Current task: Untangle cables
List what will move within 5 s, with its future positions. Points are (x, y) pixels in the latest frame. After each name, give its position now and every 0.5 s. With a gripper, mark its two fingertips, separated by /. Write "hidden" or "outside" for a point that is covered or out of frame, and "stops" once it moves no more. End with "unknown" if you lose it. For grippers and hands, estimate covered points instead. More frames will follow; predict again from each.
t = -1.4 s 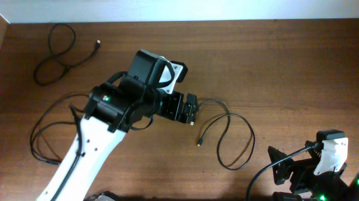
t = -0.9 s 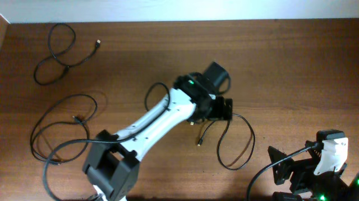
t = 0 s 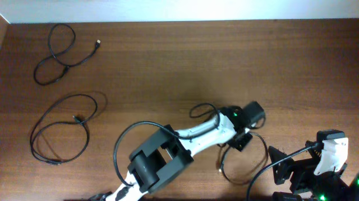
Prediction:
short black USB cable: (241, 155) (232, 140) (223, 124) (212, 110) (199, 100) (115, 71) (122, 77) stops
robot's left gripper: (237, 141)/(237, 141) (249, 157)/(249, 157) (212, 117)/(223, 123) (203, 113)/(218, 132) (202, 120)/(202, 120) (134, 66)/(134, 66) (124, 72)/(149, 69) (113, 78)/(143, 74) (91, 132)/(125, 130) (73, 180)/(108, 173) (69, 188)/(104, 179)

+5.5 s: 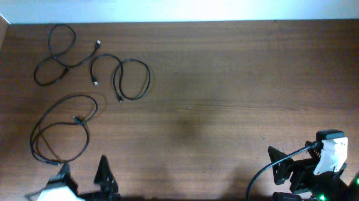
robot's left gripper: (68, 167)/(103, 159) (78, 126)/(107, 118) (95, 126)/(122, 120) (95, 126)/(122, 120) (93, 123)/(124, 122) stops
robot's right gripper: (270, 148)/(304, 143) (270, 148)/(305, 143) (270, 148)/(305, 143) (270, 148)/(305, 143) (270, 148)/(305, 143) (270, 149)/(304, 144) (269, 159)/(306, 148) (249, 125)/(280, 112) (255, 123)/(285, 118) (266, 118)/(295, 121) (266, 118)/(295, 121)

